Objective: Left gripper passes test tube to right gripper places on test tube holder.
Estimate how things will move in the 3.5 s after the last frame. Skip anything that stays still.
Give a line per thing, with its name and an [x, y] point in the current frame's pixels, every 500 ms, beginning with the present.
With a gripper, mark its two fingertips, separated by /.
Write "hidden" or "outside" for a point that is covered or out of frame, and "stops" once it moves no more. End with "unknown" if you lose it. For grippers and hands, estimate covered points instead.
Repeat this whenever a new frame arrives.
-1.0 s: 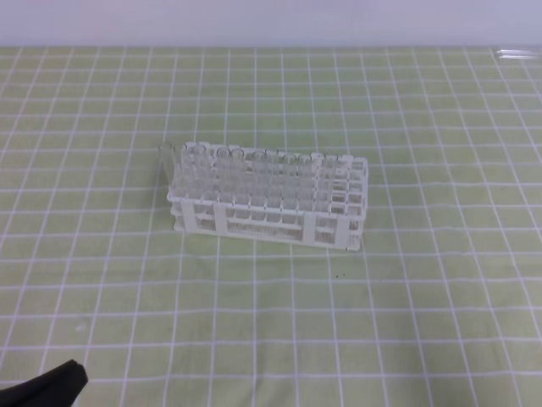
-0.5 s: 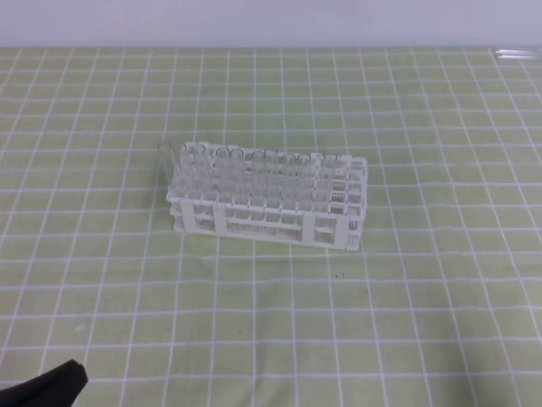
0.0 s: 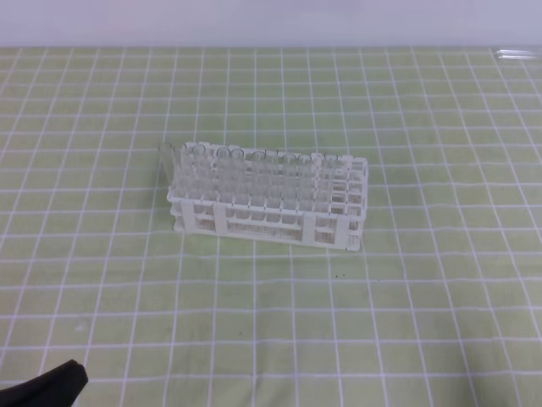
left gripper: [73, 361]/[82, 366] [73, 360]/[82, 365] outside outside [3, 351]/[14, 354] [6, 360]/[17, 362] [3, 360]/[13, 362] [1, 360]/[10, 361]

